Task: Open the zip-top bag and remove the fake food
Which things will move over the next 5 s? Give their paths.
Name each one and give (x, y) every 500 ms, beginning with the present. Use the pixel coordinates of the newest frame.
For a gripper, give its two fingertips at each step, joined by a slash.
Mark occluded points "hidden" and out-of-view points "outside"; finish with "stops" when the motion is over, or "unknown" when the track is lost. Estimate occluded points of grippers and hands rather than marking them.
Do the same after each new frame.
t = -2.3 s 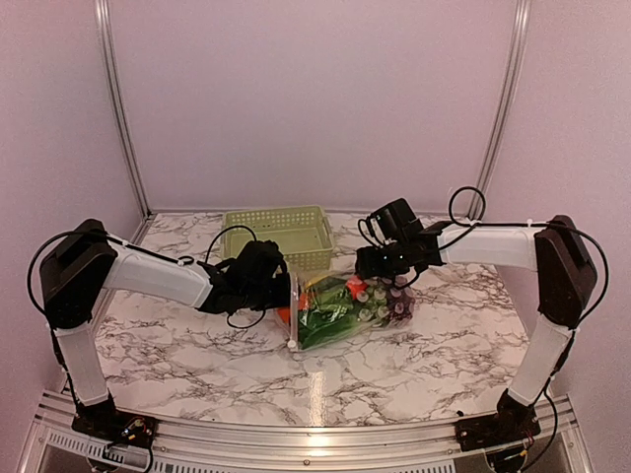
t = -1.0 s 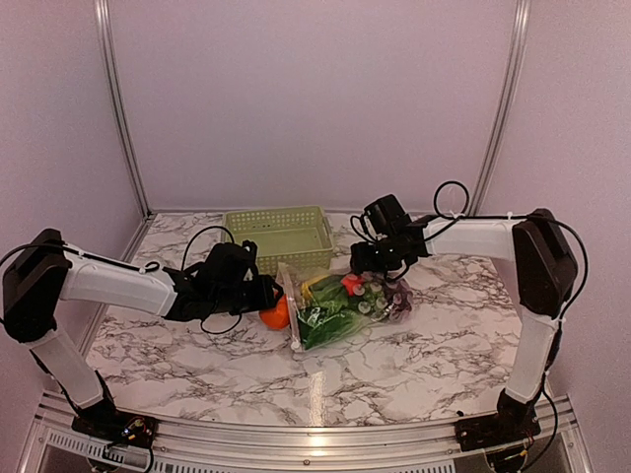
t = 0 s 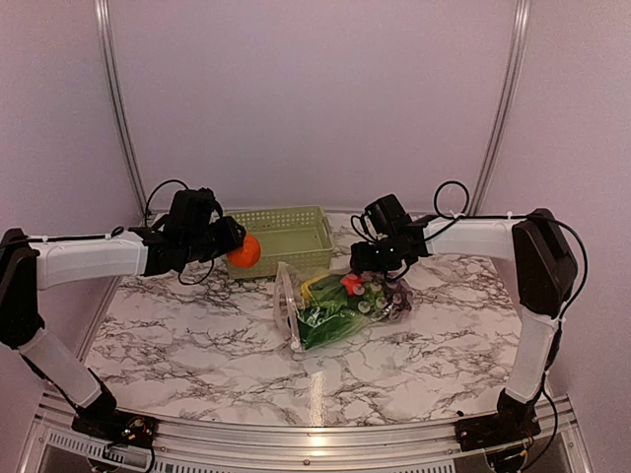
toy orange: (243, 250) (241, 239) (248, 231) (291, 241) (296, 233) stops
robot's left gripper: (228, 238)/(243, 231) (223, 217)/(238, 212) (221, 217)/(241, 211) (218, 218)/(240, 212) (226, 258)/(246, 251) (269, 295)/(284, 291) (288, 302)/(302, 295) (301, 300)/(312, 293) (305, 297)/(314, 289) (314, 293)/(316, 291) (309, 292)/(309, 292)
robot's right gripper: (352, 265)/(375, 263) (352, 260)/(375, 259) (352, 256)/(376, 254) (354, 251)/(378, 249) (357, 253)/(381, 249) (361, 260)/(385, 257) (363, 264)/(388, 260) (363, 267)/(388, 263) (363, 271)/(388, 267) stops

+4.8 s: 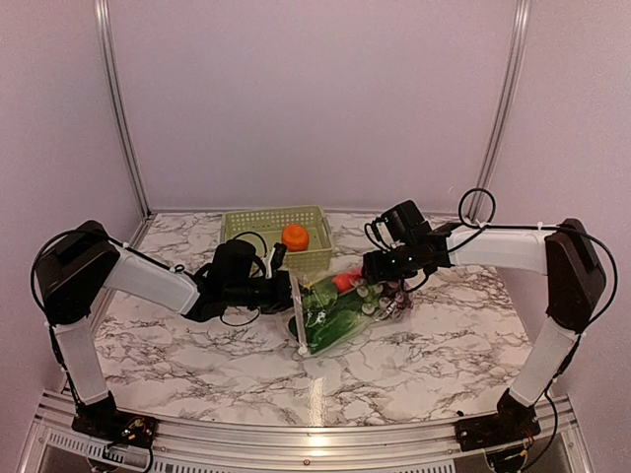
toy carrot with leaves: (337, 286) (328, 288) (316, 292) (298, 293) (274, 288) (245, 262) (232, 209) (254, 178) (291, 168) (299, 196) (293, 204)
robot's left gripper: (311, 296)/(311, 295) (301, 288)/(302, 288) (281, 294)/(281, 294) (262, 290)/(262, 290) (233, 269)/(234, 269) (218, 237)/(218, 237) (221, 178)/(221, 178) (248, 147)/(249, 147) (279, 140)/(279, 139) (291, 169)/(292, 169) (266, 202)/(267, 202)
robot's right gripper: (362, 274)/(386, 271) (364, 274)/(388, 271) (365, 274)/(389, 270) (365, 273)/(390, 270) (365, 273)/(389, 269) (365, 272)/(389, 269) (365, 267)/(390, 264) (367, 256)/(392, 254) stops

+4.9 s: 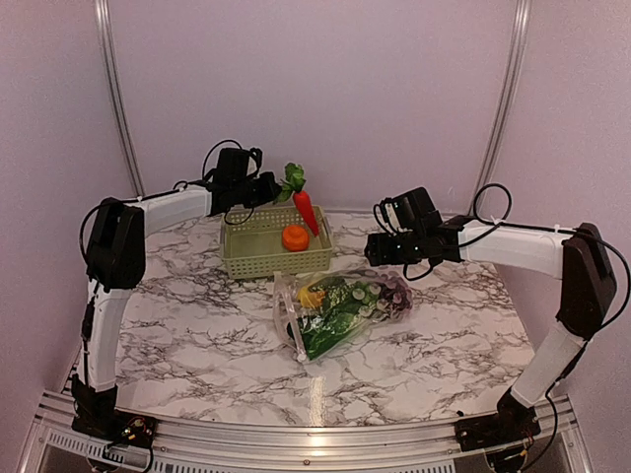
toy carrot with leaves: (301, 200) (276, 219) (267, 234) stops
robot's left gripper: (278, 189)/(278, 189) (248, 203)/(258, 199) (238, 214)/(252, 210) (250, 271)/(262, 268) (278, 305)/(290, 304) (289, 317)/(306, 316) (302, 327)/(318, 328) (313, 322)/(313, 322) (305, 303)/(305, 303) (302, 311)/(303, 311) (298, 312)/(311, 314)
robot's right gripper: (366, 252)/(392, 251) (364, 255)/(390, 253) (364, 255)/(390, 254) (358, 264)/(382, 260) (357, 276)/(381, 271) (362, 282)/(387, 276) (364, 288)/(390, 283) (364, 288)/(390, 283) (370, 287)/(396, 284) (383, 277)/(413, 276) (392, 296)/(419, 296)

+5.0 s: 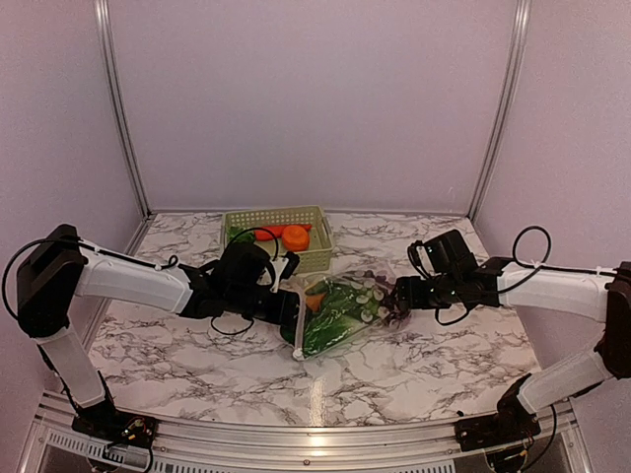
yellow toy fruit: (311, 300) (310, 301) (309, 304) (309, 306) stops
robot's left gripper: (298, 312)/(311, 314) (309, 306)/(320, 311) (322, 316)/(332, 323) (315, 327)/(324, 333) (324, 319)/(331, 325) (329, 323)/(334, 327) (327, 327)/(331, 329) (320, 329)/(323, 331) (314, 331)/(319, 334) (319, 328)/(322, 330) (313, 325)/(315, 326)
robot's right gripper: (392, 296)/(419, 296) (389, 301)/(415, 300) (386, 293)/(413, 293) (381, 278)/(408, 277) (379, 282)/(406, 281) (380, 282)/(407, 281) stops

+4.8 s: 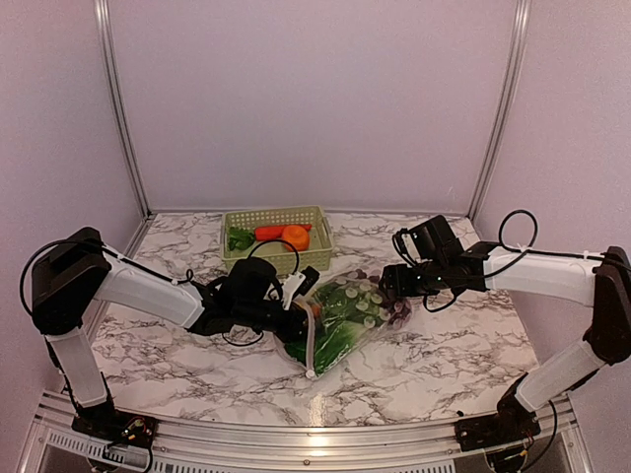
clear zip-top bag: (338, 317) (337, 318) (336, 318) (335, 318) (333, 319) (326, 318) stops
green chili pepper: (323, 299) (318, 301) (311, 304) (277, 306) (242, 310) (229, 291) (229, 268) (254, 238) (284, 210) (286, 215) (286, 234)
robot's left gripper: (320, 327)/(323, 329) (307, 315)/(309, 316) (285, 322)/(288, 323) (251, 322)/(254, 323) (208, 327)/(211, 327) (195, 309)/(199, 309) (198, 291)/(201, 291) (235, 257)/(238, 257) (262, 224)/(264, 223) (266, 224)/(268, 224) (256, 229)/(267, 226)
robot's right gripper: (379, 286)/(406, 284) (378, 290)/(405, 288) (378, 290)/(404, 288) (377, 290)/(404, 288) (371, 286)/(398, 284) (370, 284)/(397, 282) (370, 283)/(397, 281) (370, 274)/(397, 273) (369, 251)/(397, 251) (370, 239)/(399, 240) (369, 241)/(397, 241)

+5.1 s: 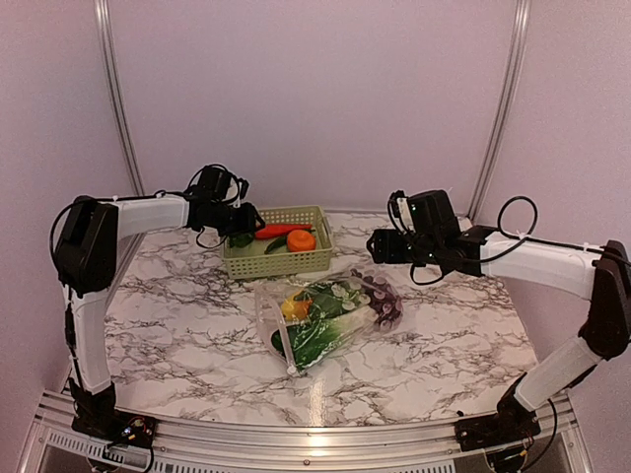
robot's left gripper: (253, 228)/(263, 225) (244, 255)/(254, 254) (257, 309)/(266, 308) (258, 316)/(266, 313) (281, 314)/(289, 310) (291, 304)/(301, 300) (290, 312)/(300, 309) (291, 318)/(302, 315) (281, 321)/(292, 318) (288, 298)/(297, 291) (298, 285)/(307, 279)
robot's right gripper: (367, 245)/(395, 245) (363, 255)/(391, 254) (358, 263)/(383, 261) (353, 274)/(376, 271) (347, 279)/(370, 275) (346, 279)/(369, 275) (346, 280)/(369, 277) (350, 277)/(374, 274) (351, 273)/(375, 273) (346, 281)/(369, 279) (347, 286)/(369, 285)

